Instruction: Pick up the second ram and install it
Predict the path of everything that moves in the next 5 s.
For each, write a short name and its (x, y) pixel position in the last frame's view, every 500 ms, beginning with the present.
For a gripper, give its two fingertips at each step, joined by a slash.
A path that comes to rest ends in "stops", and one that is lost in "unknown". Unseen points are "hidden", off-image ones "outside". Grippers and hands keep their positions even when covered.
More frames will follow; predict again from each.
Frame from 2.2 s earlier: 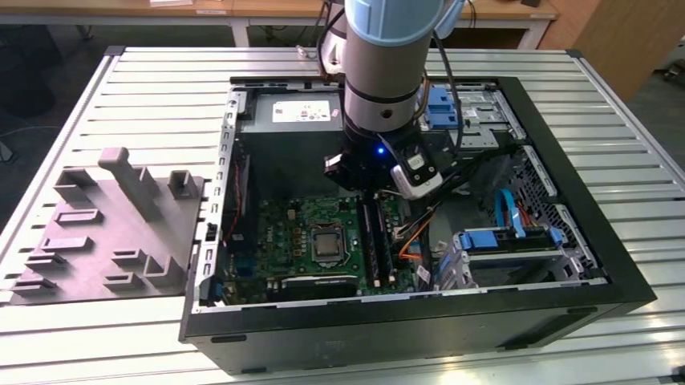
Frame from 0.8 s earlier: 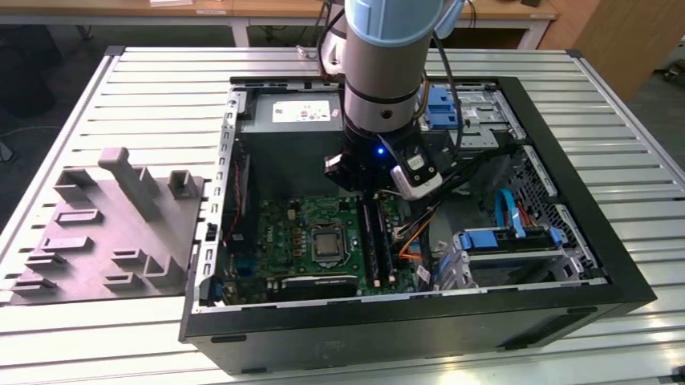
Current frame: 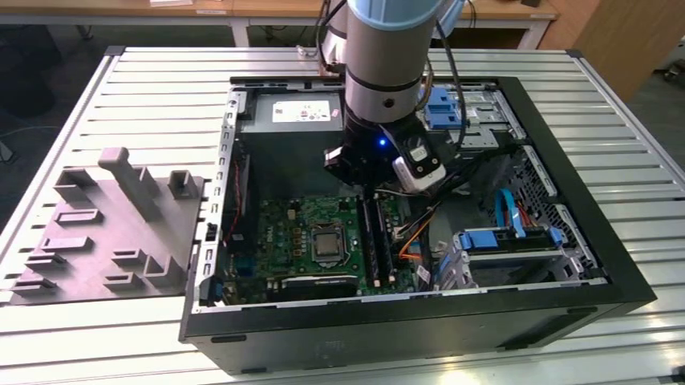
gripper: (370, 201)/(370, 201) (372, 194)/(371, 194) (372, 194)/(372, 194) (372, 198)/(372, 198) (373, 206)/(373, 206) (374, 215)/(374, 215) (376, 224)/(375, 224) (377, 233)/(377, 233) (378, 240)/(378, 240) stops

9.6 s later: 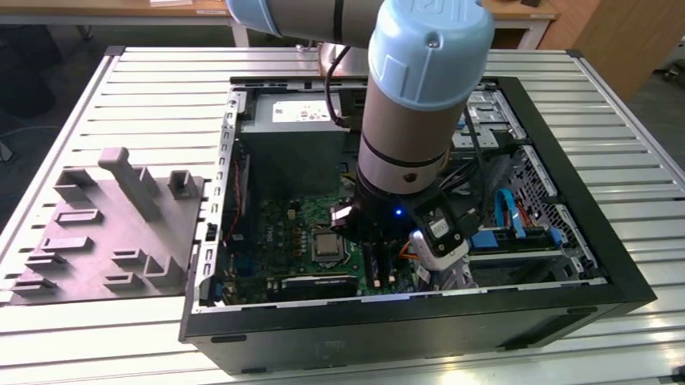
gripper: (378, 255)/(378, 255) (378, 255)/(378, 255) (378, 255)/(378, 255) (378, 255)/(378, 255) (379, 253)/(379, 253) (380, 248)/(380, 248) (382, 242)/(382, 242) (382, 242)/(381, 242) (381, 236)/(380, 236) (379, 229)/(379, 229) (379, 227)/(379, 227)

